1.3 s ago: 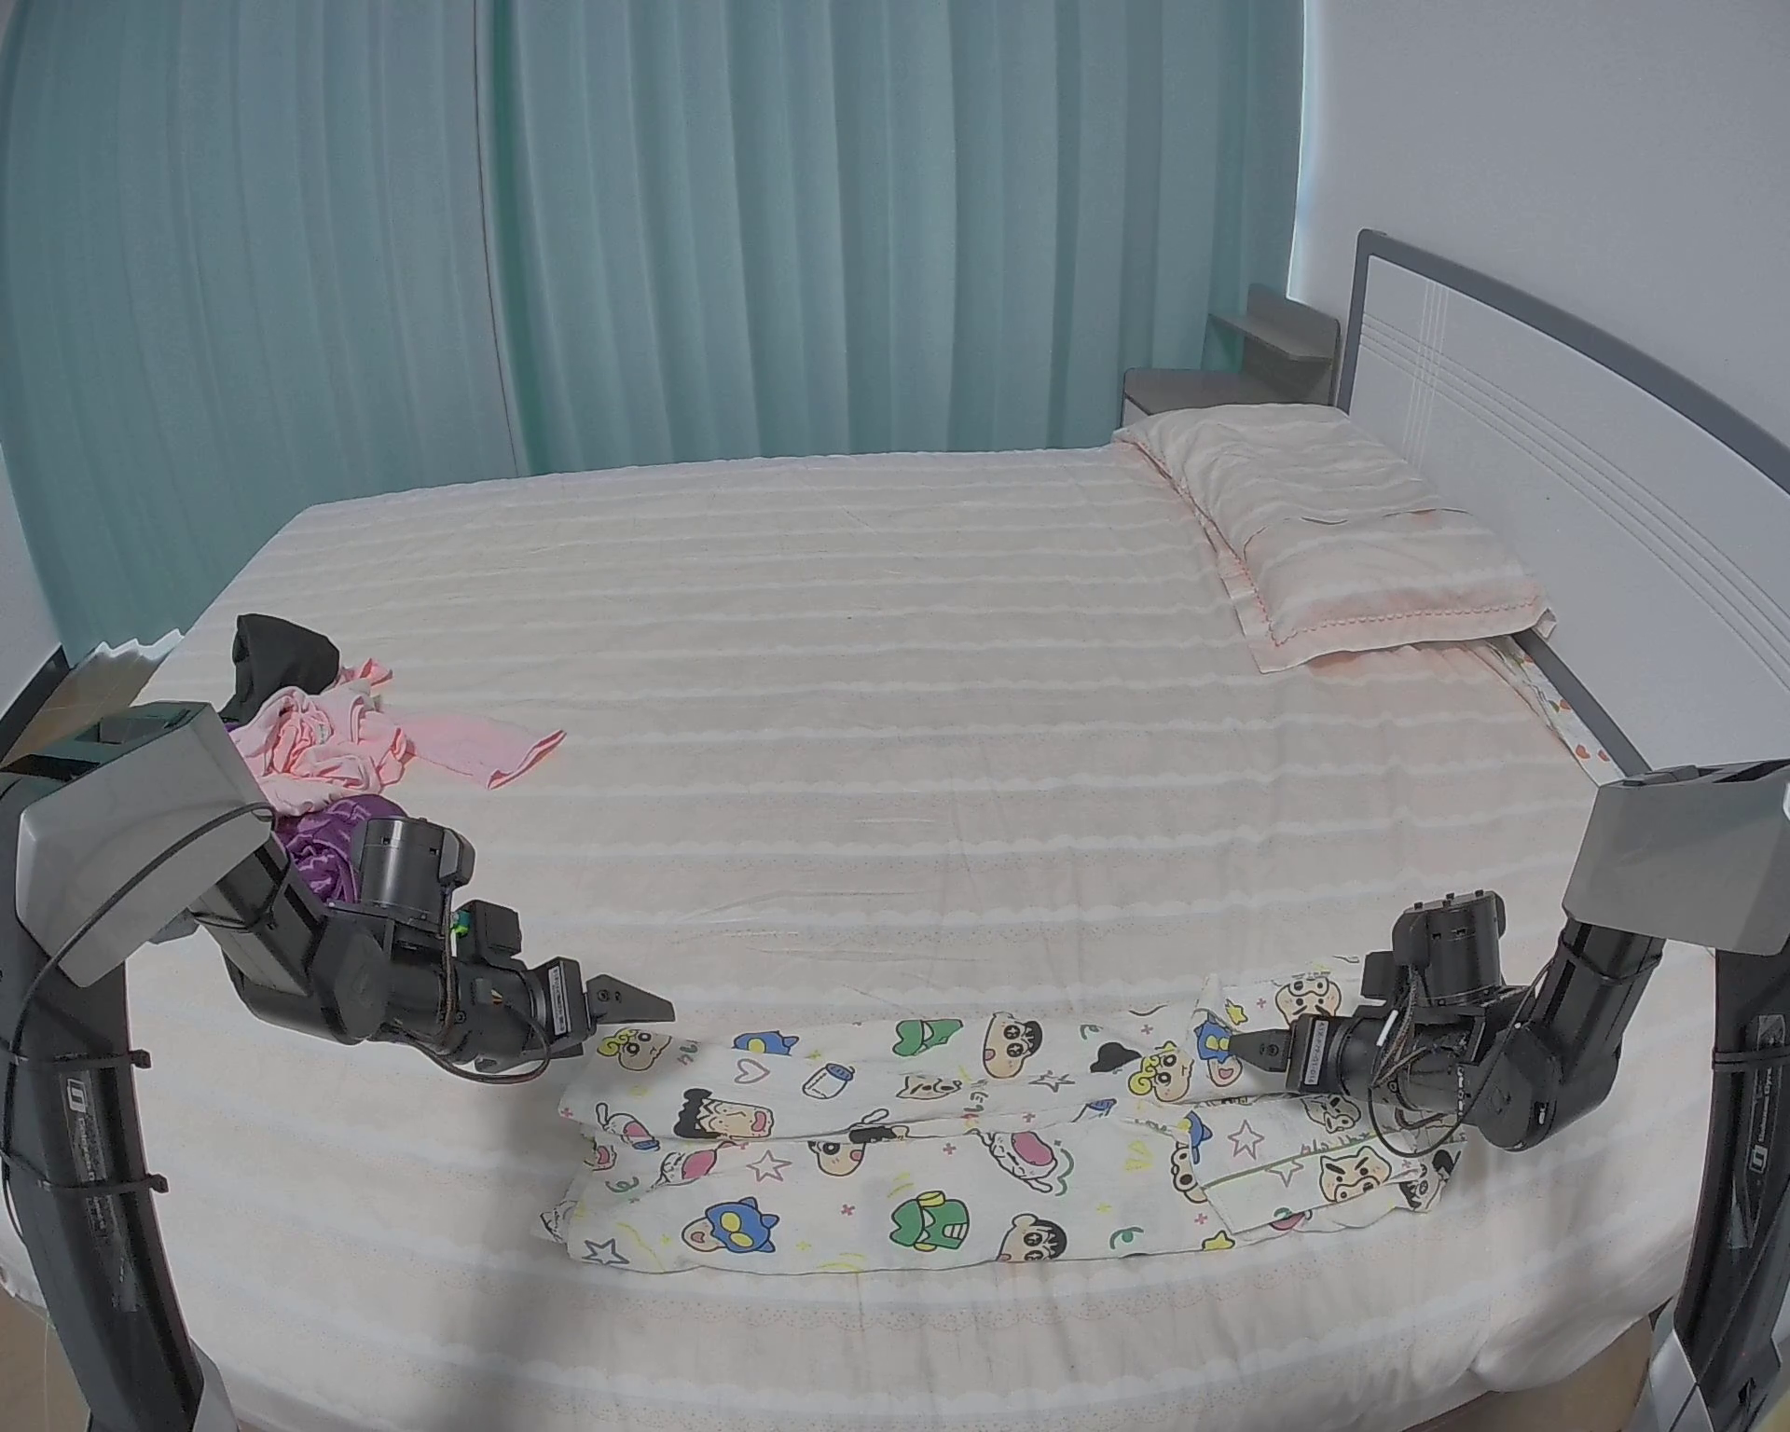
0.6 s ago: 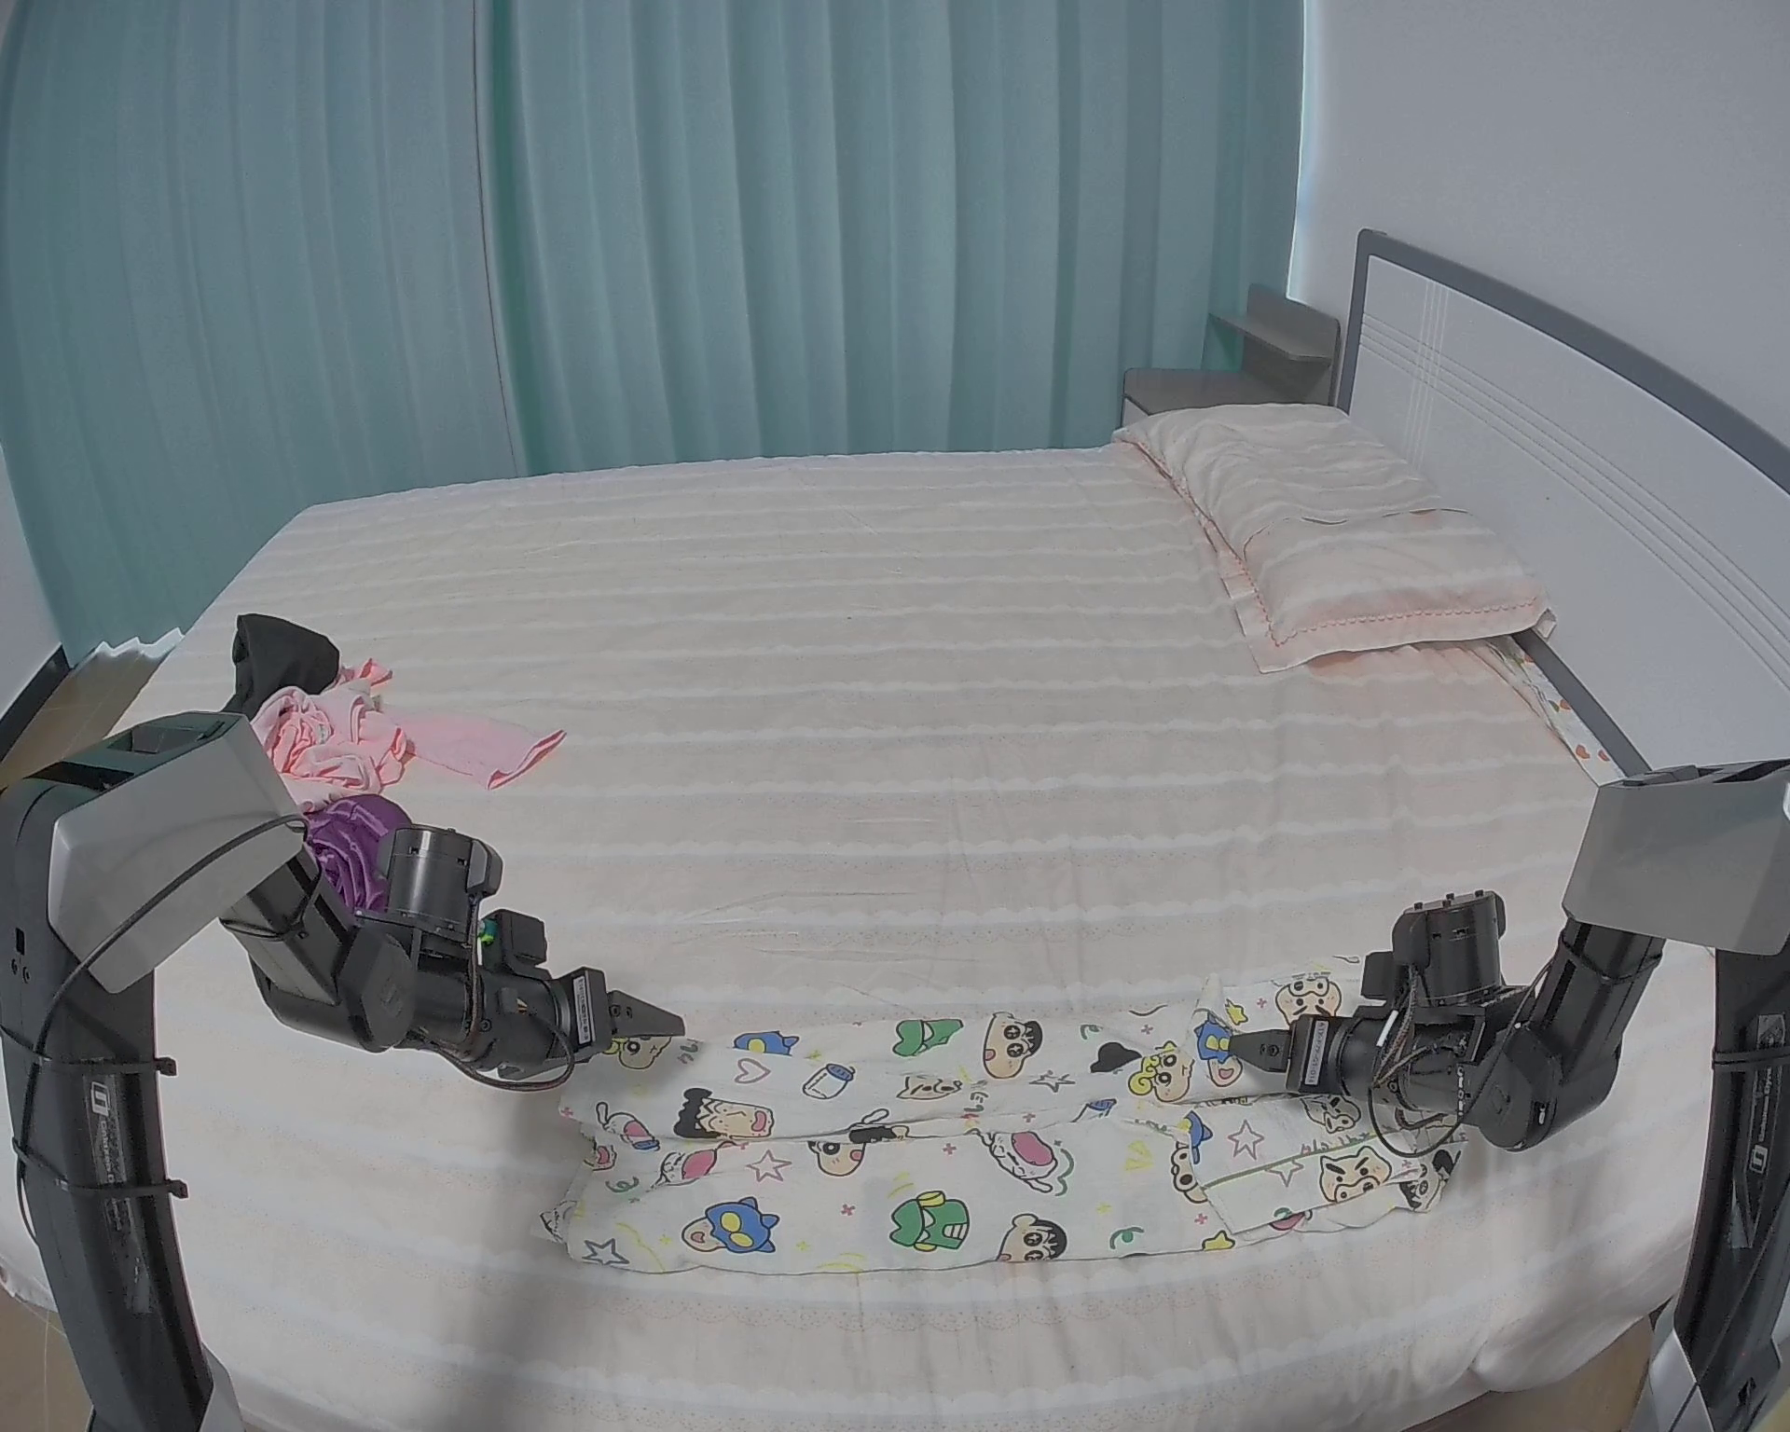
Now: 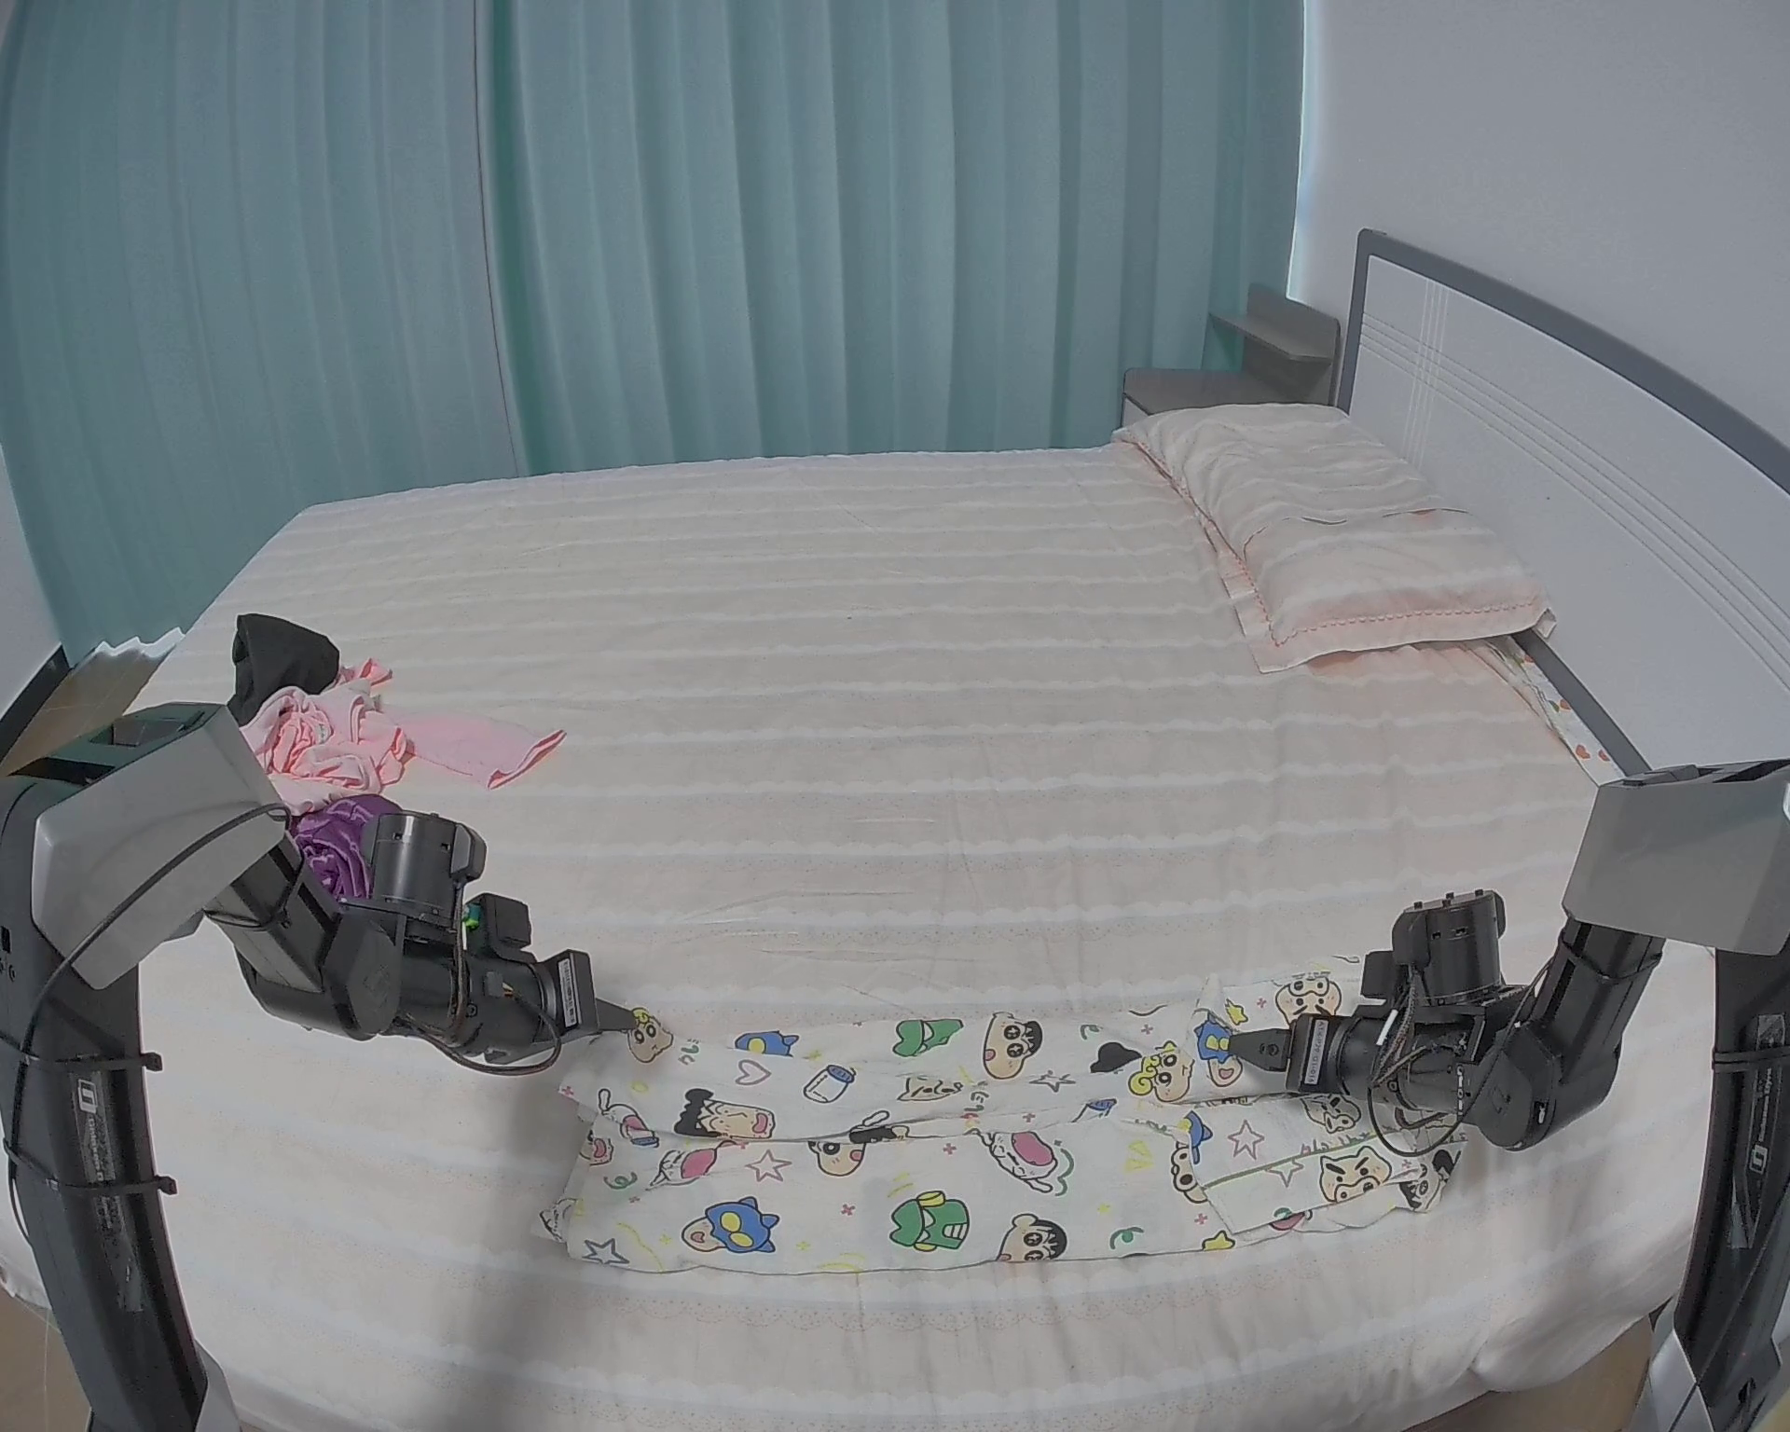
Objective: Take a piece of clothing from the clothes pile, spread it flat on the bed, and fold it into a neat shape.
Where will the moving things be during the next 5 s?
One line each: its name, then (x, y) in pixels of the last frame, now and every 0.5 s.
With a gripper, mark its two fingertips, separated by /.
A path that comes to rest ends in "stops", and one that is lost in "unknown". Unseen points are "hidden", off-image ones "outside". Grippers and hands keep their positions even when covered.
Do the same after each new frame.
robot's left gripper: (627, 1020)/(631, 1018) (603, 1008)/(607, 1006) (596, 1035)/(600, 1032) (594, 1046)/(599, 1044) (561, 1131)/(566, 1130) (581, 1140)/(586, 1140) (599, 998)/(604, 996) (609, 982)/(613, 979) (575, 1027)/(680, 967) (584, 1034)/(686, 993) (621, 1019)/(625, 1017)

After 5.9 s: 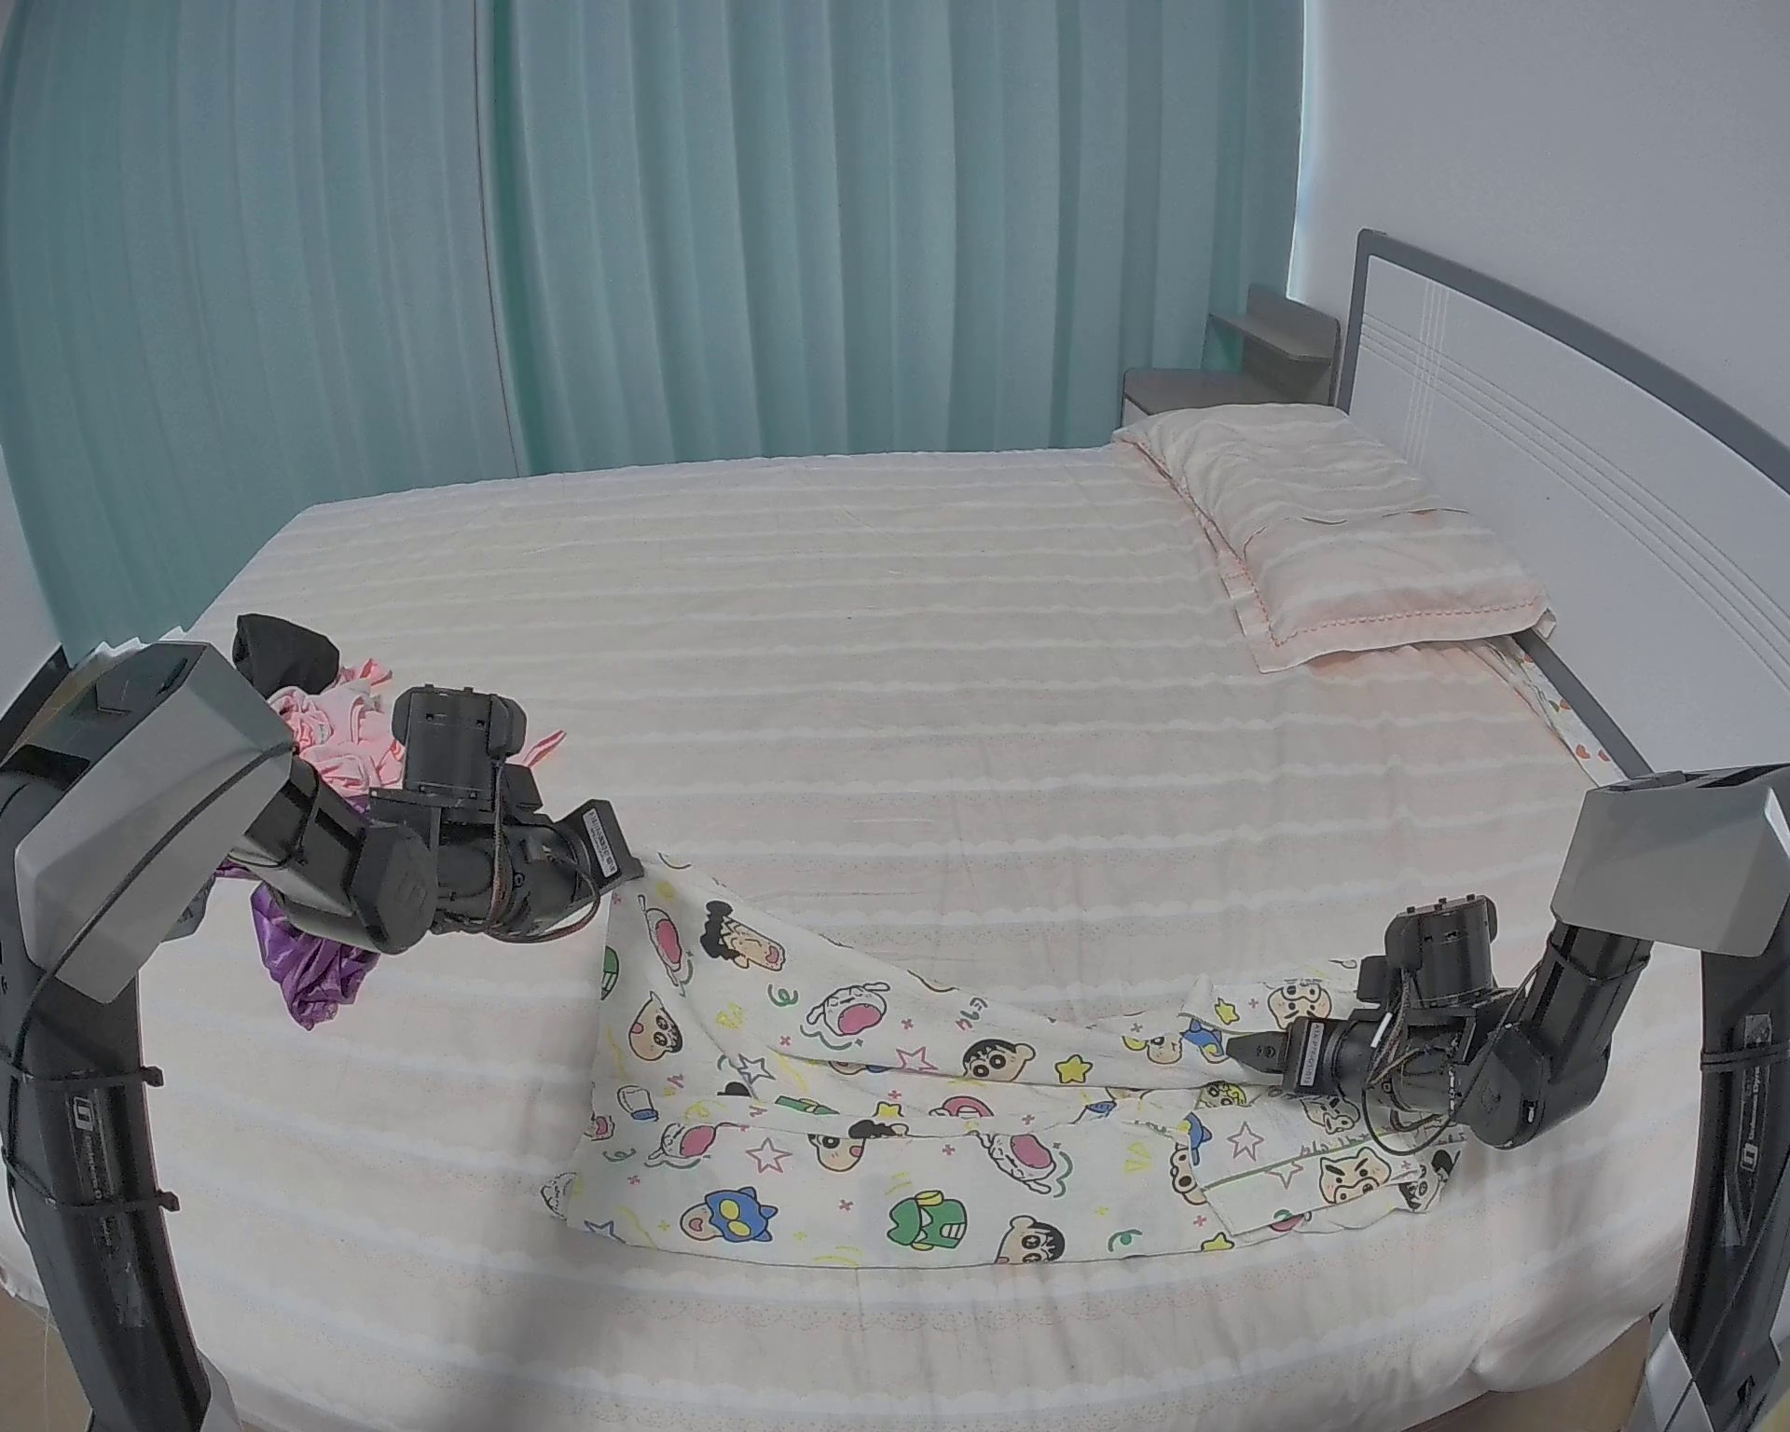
white cartoon-print garment: (968, 1099) (985, 1113) (1001, 1126) stops
robot's left gripper: (630, 874)/(634, 871) (623, 945)/(627, 943) (589, 1029)/(593, 1029) (583, 1092)/(588, 1093) (534, 1101)/(632, 1091) (545, 1084)/(623, 1029) (546, 1104)/(624, 1048) (552, 1096)/(638, 1043) (564, 1089)/(666, 1059) (585, 1105)/(693, 1094) (600, 1103)/(713, 1105)
robot's right gripper: (1234, 1044)/(1331, 1054) (1235, 1044)/(1332, 1054) (1235, 1045)/(1332, 1054) (1234, 1048)/(1331, 1058) (1240, 1037)/(1336, 1051) (1305, 1005)/(1394, 1039) (1312, 1058)/(1398, 1083) (1318, 1063)/(1399, 1089) (1322, 1023)/(1400, 1053) stops

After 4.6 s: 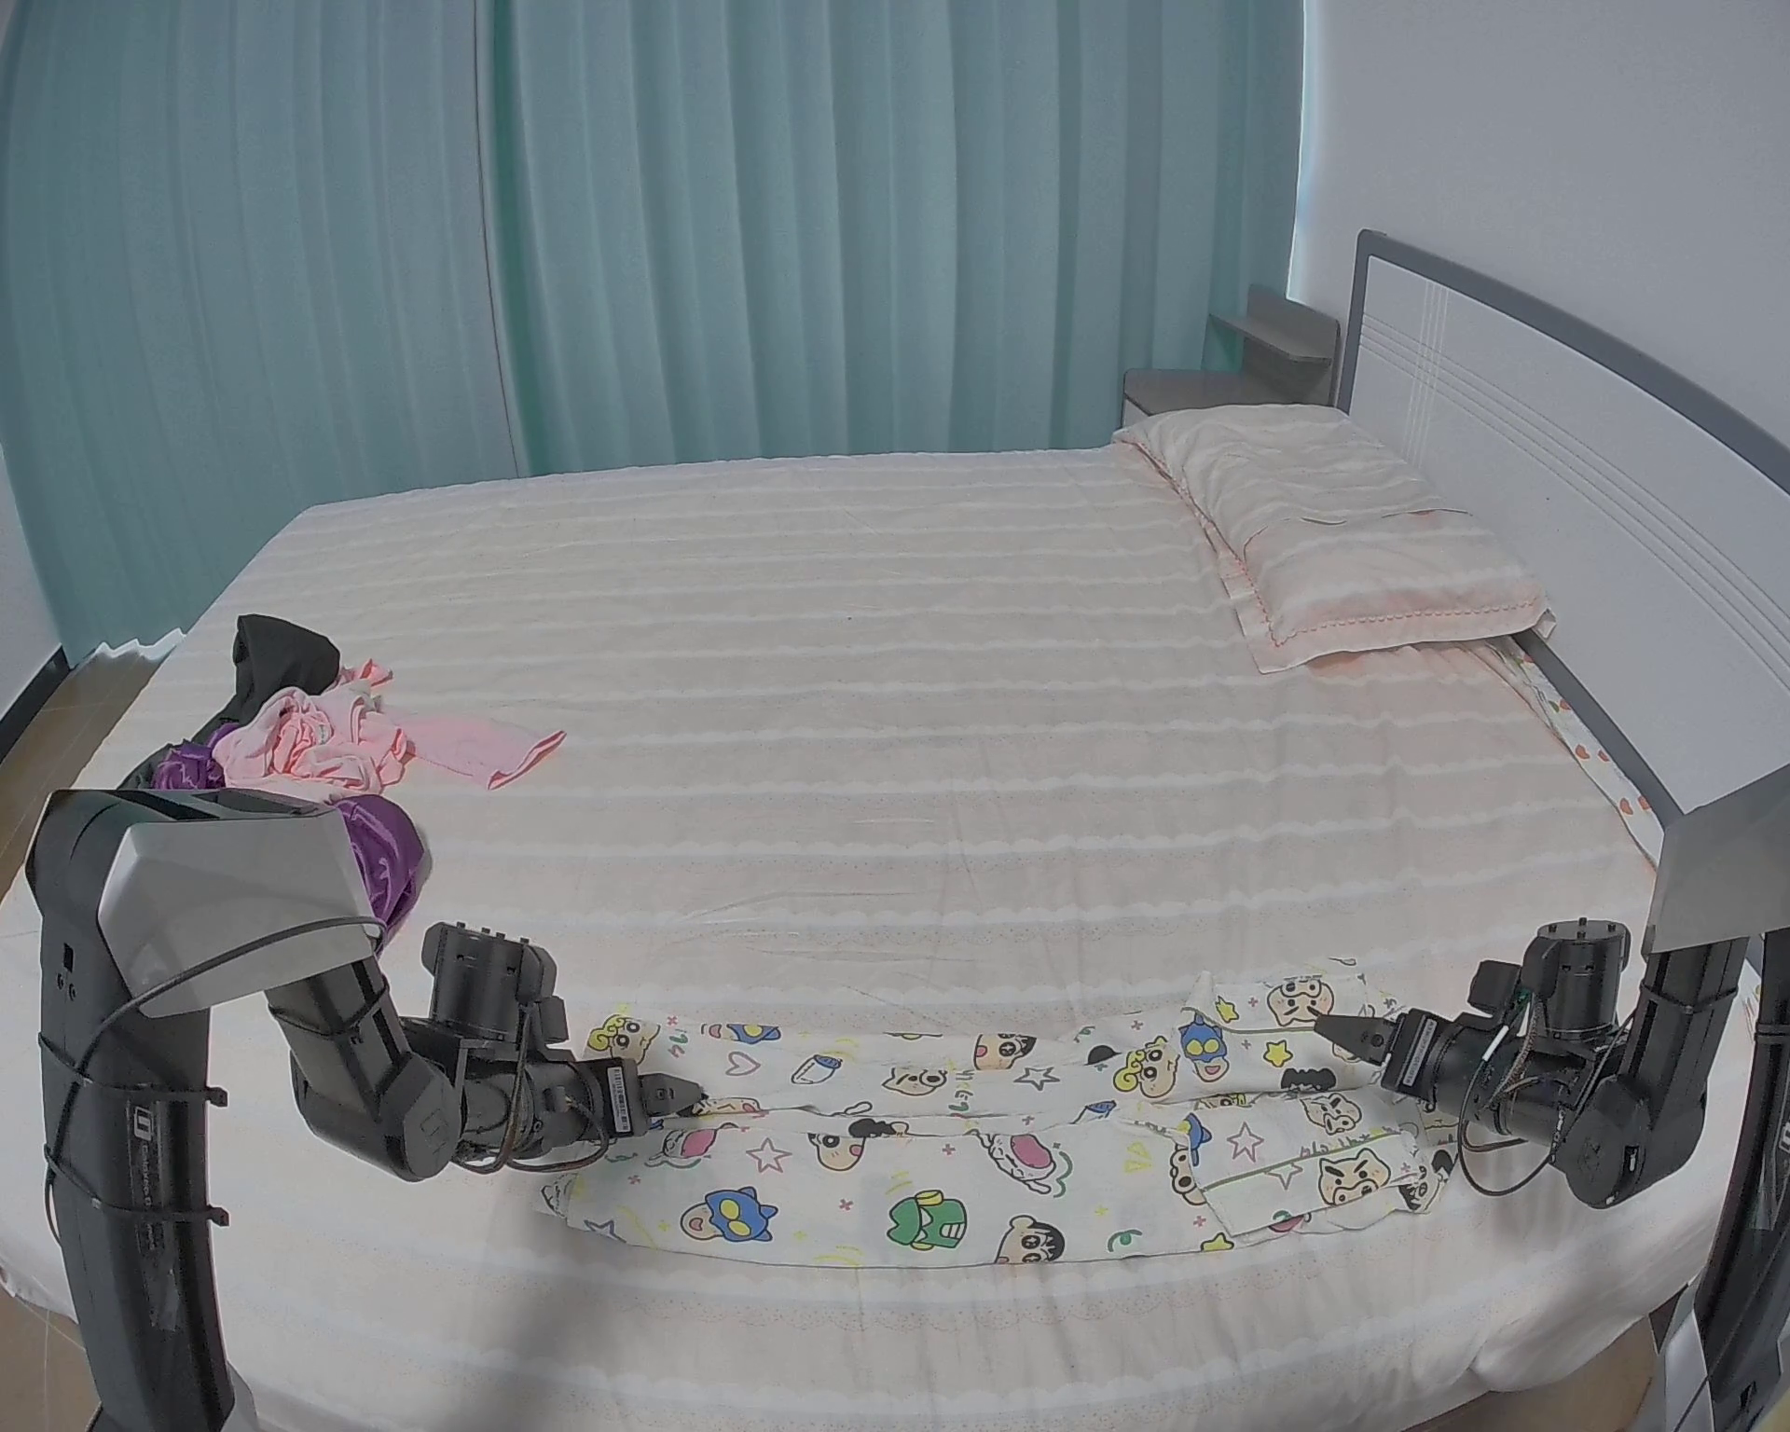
white cartoon-print garment: (1010, 1130) (1010, 1130) (1004, 1130) (928, 1118) (778, 1102) (772, 1096) (766, 1091) (845, 1082) (896, 1089) stops
robot's left gripper: (587, 1106)/(696, 1095) (609, 1105)/(714, 1107) (645, 1097)/(654, 1097) (545, 1051)/(553, 1049) (363, 1004)/(370, 1001) (320, 983)/(327, 979) (598, 919)/(608, 916) (902, 868)/(914, 863) (920, 863)/(995, 834) (868, 863)/(1019, 802) (673, 967)/(808, 888)
robot's right gripper: (1321, 1021)/(1398, 1051) (1320, 1021)/(1397, 1050) (1321, 1014)/(1398, 1044) (1330, 986)/(1402, 1021) (1331, 981)/(1403, 1018) (1330, 983)/(1402, 1020) (1330, 984)/(1402, 1021) (1327, 982)/(1399, 1019) (1325, 980)/(1398, 1017) (1324, 983)/(1396, 1019) (1297, 989)/(1369, 1027)

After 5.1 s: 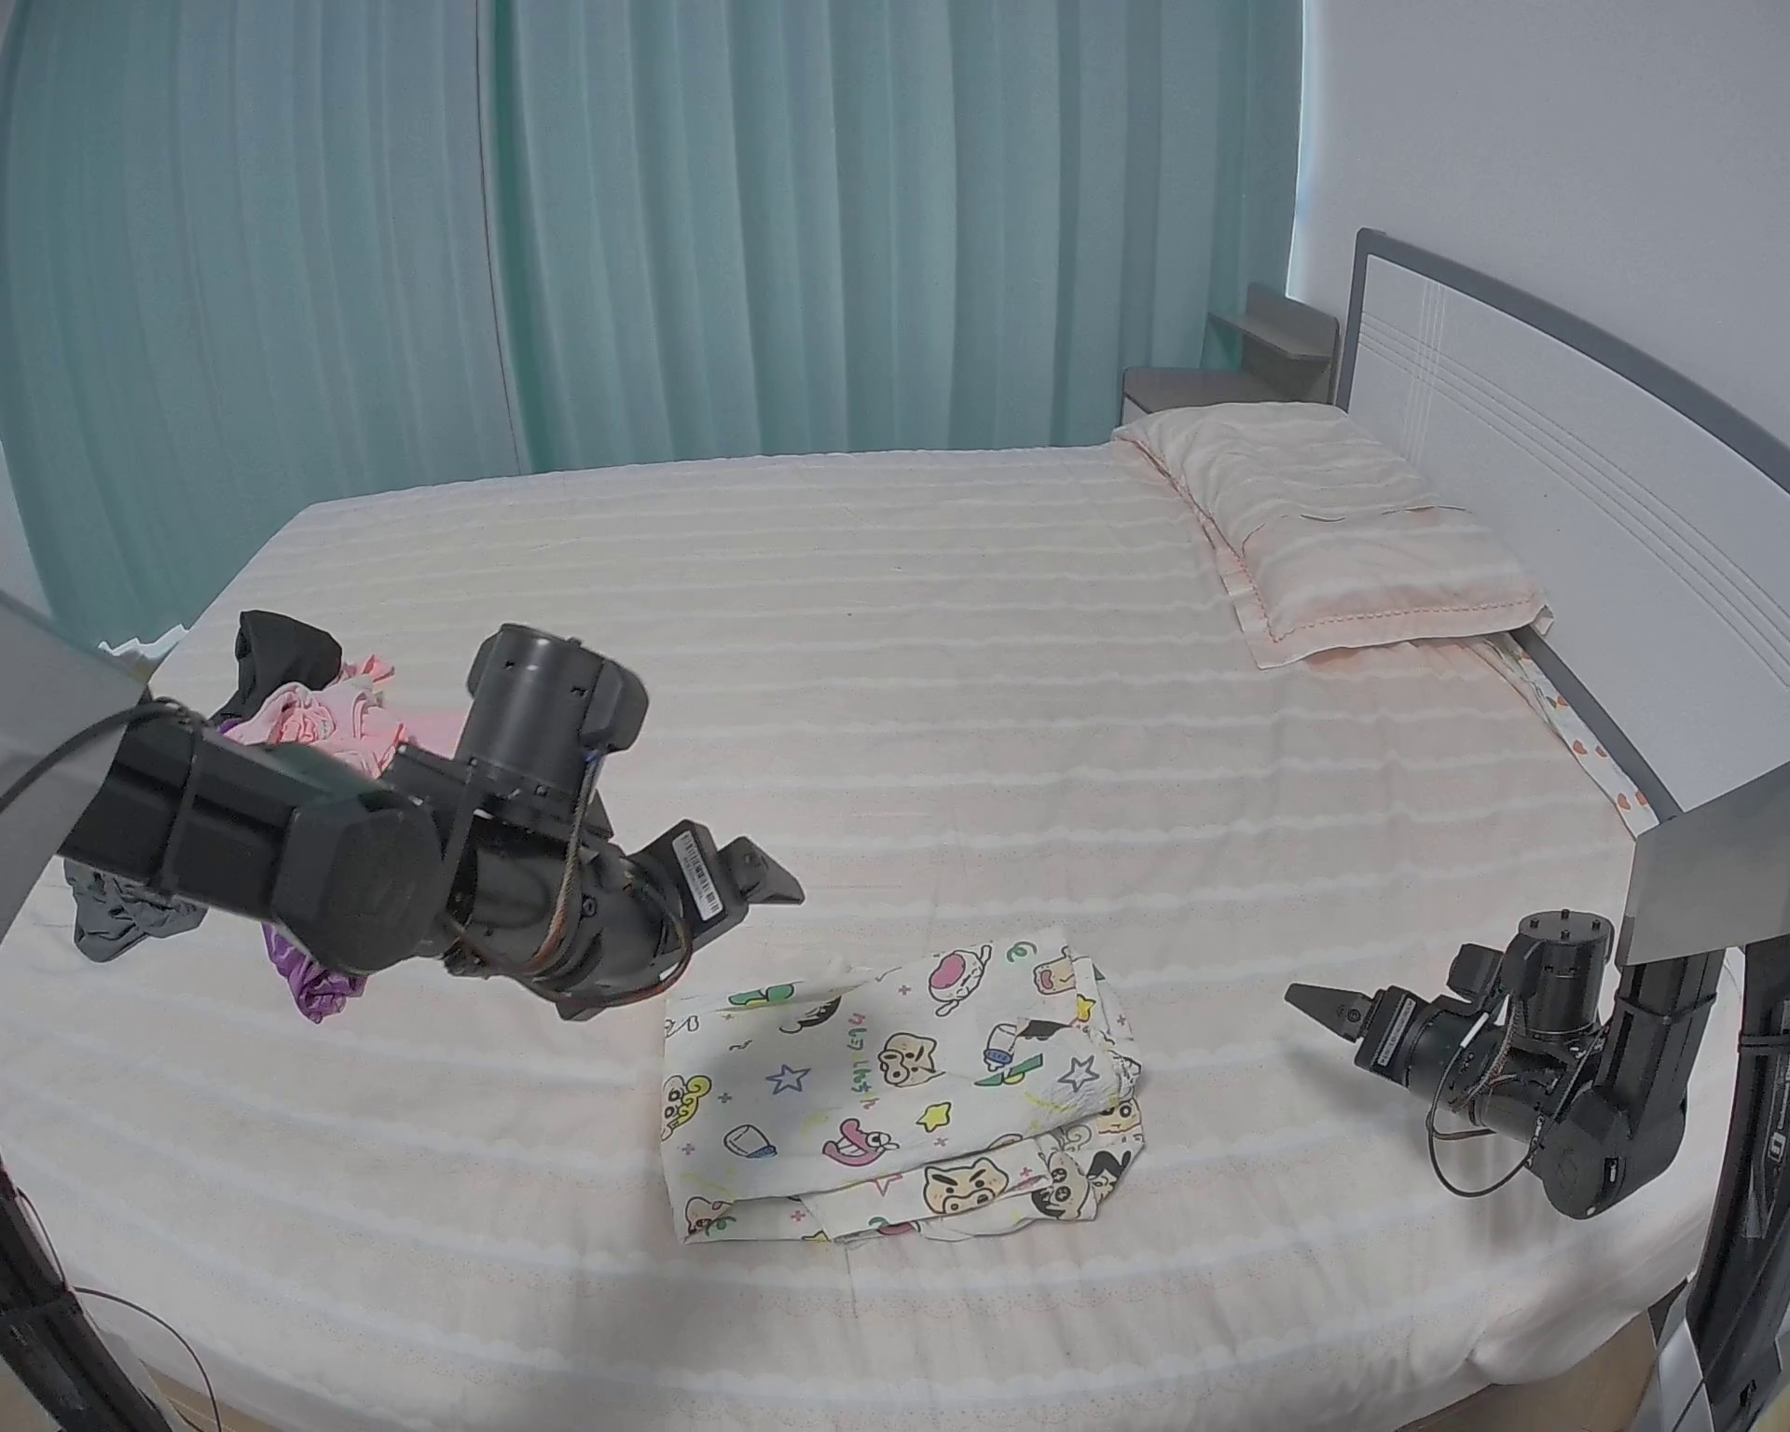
white cartoon-print garment: (903, 1099) (915, 1065) (973, 1061) (1023, 1073) (1032, 1077) (1035, 1077) stops
robot's left gripper: (653, 999)/(782, 916) (607, 1011)/(705, 916) (576, 1021)/(666, 923) (580, 1030)/(670, 933) (580, 1036)/(671, 941) (581, 1041)/(672, 947) (582, 1042)/(673, 948) (582, 1045)/(674, 952) (584, 1049)/(675, 956) (584, 1056)/(676, 964) (590, 1067)/(682, 976)
robot's right gripper: (1290, 993)/(1362, 1030) (1257, 994)/(1333, 1027) (1200, 986)/(1283, 1014) (1170, 982)/(1259, 994) (1216, 1023)/(1229, 1023) (1246, 1054)/(1251, 1054) (1268, 1076)/(1273, 1076) (1281, 1113)/(1287, 1112) (1229, 1029)/(1324, 1024) (1177, 895)/(1266, 906) (1154, 913)/(1241, 923)

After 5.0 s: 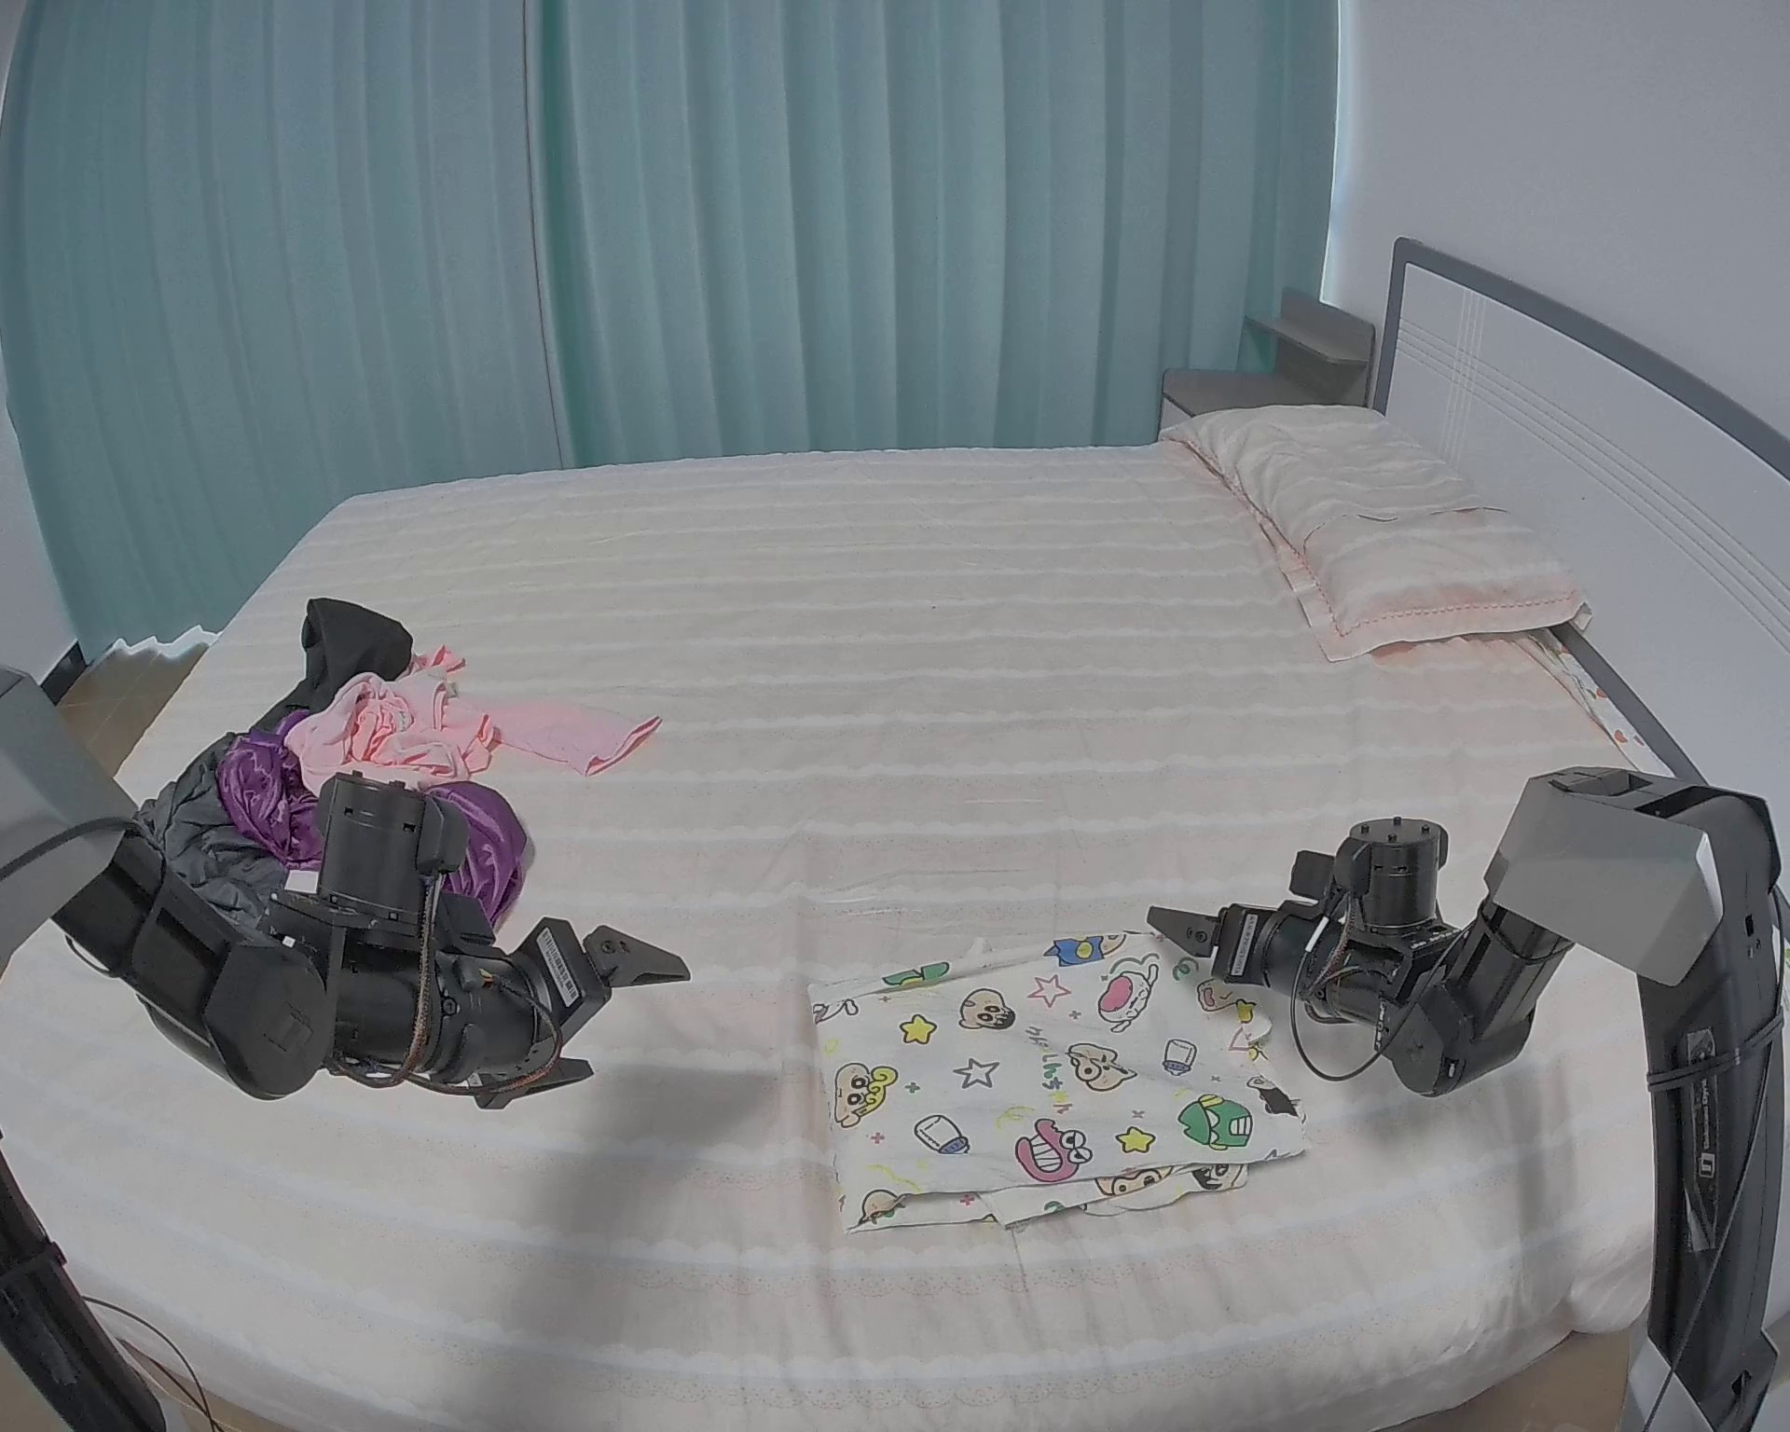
robot's left gripper: (590, 1067)/(682, 976) (591, 1071)/(684, 981) (591, 1077)/(685, 990) (595, 1077)/(689, 991) (660, 1087)/(757, 1009) (767, 1077)/(882, 1016) (800, 1096)/(915, 1044) (845, 1094)/(951, 1054) (900, 1086)/(910, 1082) stops
robot's right gripper: (1154, 913)/(1241, 923) (1195, 924)/(1199, 925) (1224, 913)/(1228, 913) (1230, 906)/(1244, 910) (1207, 903)/(1291, 927) (1204, 1013)/(1282, 1033) (1190, 1043)/(1263, 1060) (1143, 1058)/(1215, 1072) (1171, 1066)/(1175, 1066) stops

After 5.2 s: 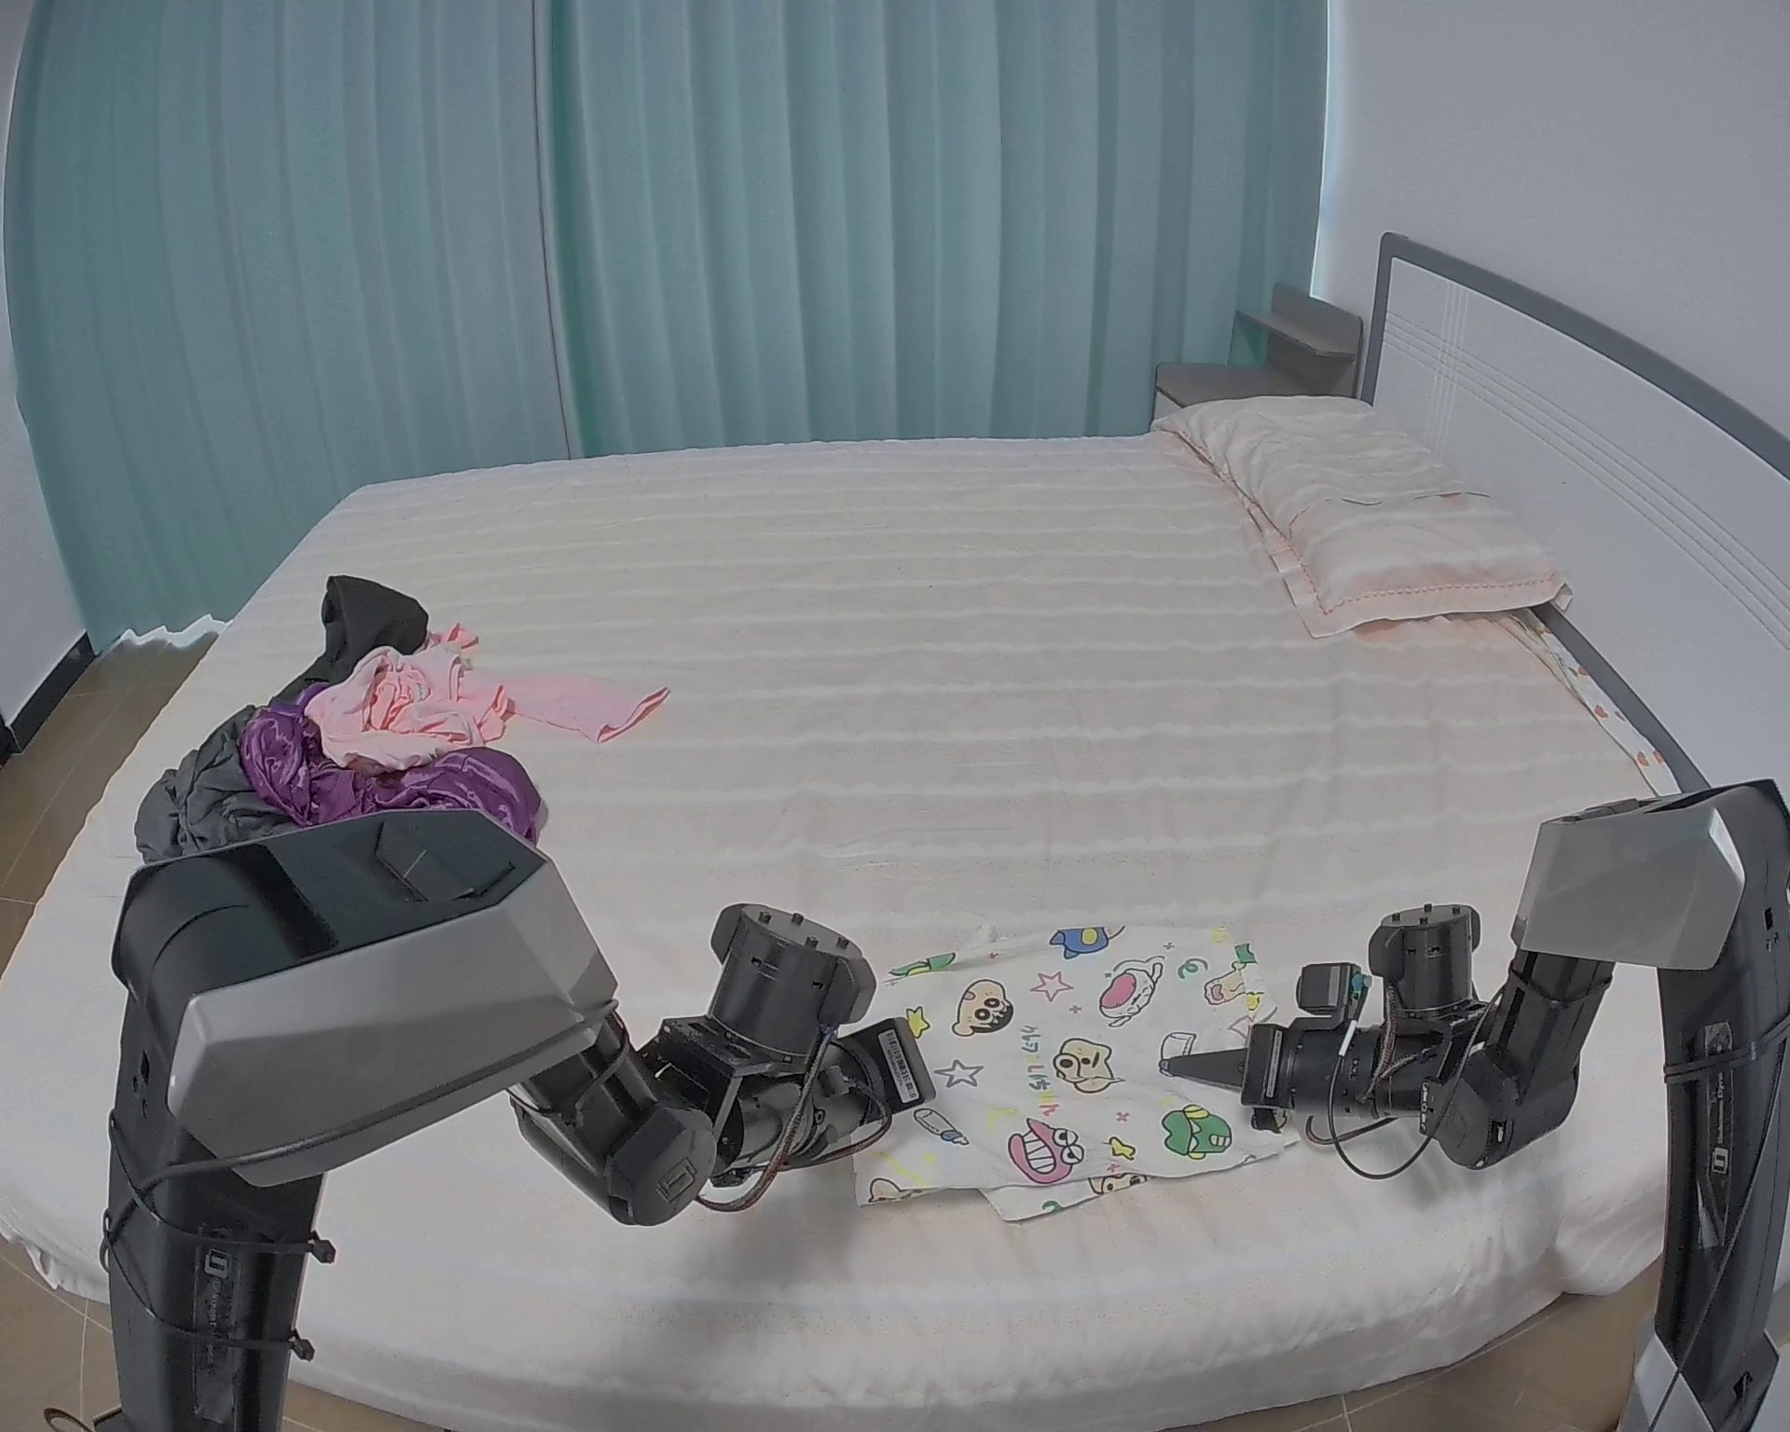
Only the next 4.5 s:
robot's left gripper: (889, 1068)/(899, 1064) (876, 1062)/(886, 1059) (870, 1059)/(880, 1056) (865, 1058)/(875, 1054) (828, 1080)/(880, 1059) (748, 1025)/(860, 962) (655, 989)/(746, 906) (689, 1029)/(765, 937) (690, 1046)/(766, 956) (692, 1049)/(770, 963)
robot's right gripper: (1179, 1059)/(1182, 1060) (1178, 1048)/(1182, 1048) (1179, 1049)/(1182, 1049) (1179, 1048)/(1183, 1049) (1198, 1049)/(1214, 1052) (1211, 990)/(1274, 1010) (1212, 1075)/(1280, 1087) (1220, 1145)/(1292, 1142) (1219, 1138)/(1289, 1131) (1208, 1153)/(1281, 1133)

